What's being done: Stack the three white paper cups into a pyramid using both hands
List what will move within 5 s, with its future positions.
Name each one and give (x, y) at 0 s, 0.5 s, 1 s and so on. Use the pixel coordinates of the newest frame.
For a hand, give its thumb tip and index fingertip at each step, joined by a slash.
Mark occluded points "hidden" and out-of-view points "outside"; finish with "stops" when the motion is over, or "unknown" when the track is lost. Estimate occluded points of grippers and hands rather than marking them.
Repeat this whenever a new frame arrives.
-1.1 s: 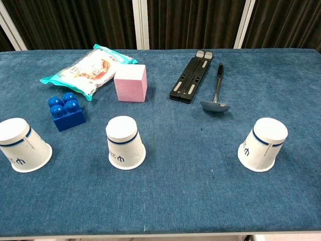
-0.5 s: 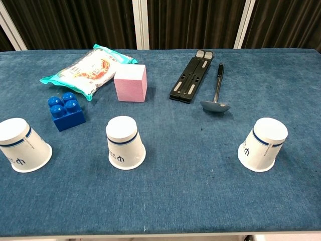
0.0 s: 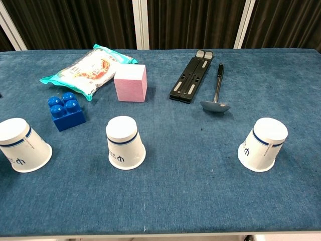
white paper cup with blue stripe: (23, 145) (23, 145) (24, 144) (36, 137) (76, 134) (93, 139) (94, 142) stops
white paper cup with blue stripe: (125, 143) (125, 143) (125, 143) (125, 143) (126, 143) (132, 144) stops
white paper cup with blue stripe: (262, 145) (262, 145) (262, 145) (262, 145) (262, 145) (262, 145) (262, 145) (262, 145) (262, 145) (262, 145) (242, 118)
left robot hand: outside (0, 158)/(23, 113) (6, 153)/(31, 121) (22, 144)/(40, 114) (64, 140)/(83, 111) (83, 145)/(98, 115) (84, 149)/(101, 118) (65, 136)/(85, 95) (16, 117)/(33, 72) (1, 119)/(18, 73) (0, 119)/(7, 72)
right robot hand: outside outside outside outside outside outside outside outside (313, 151)/(266, 99) (284, 153)/(246, 118) (259, 123)/(230, 99)

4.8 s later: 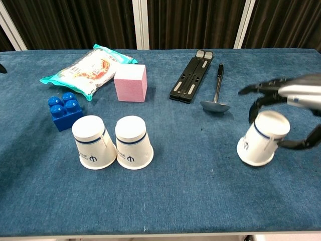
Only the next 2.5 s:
white paper cup with blue stripe: (263, 138) (200, 83) (110, 94) (99, 109) stops
right robot hand: (277, 144)/(250, 122) (218, 87)/(187, 59) (121, 94)/(89, 71) (108, 106)/(77, 86) (136, 71)/(84, 28) outside

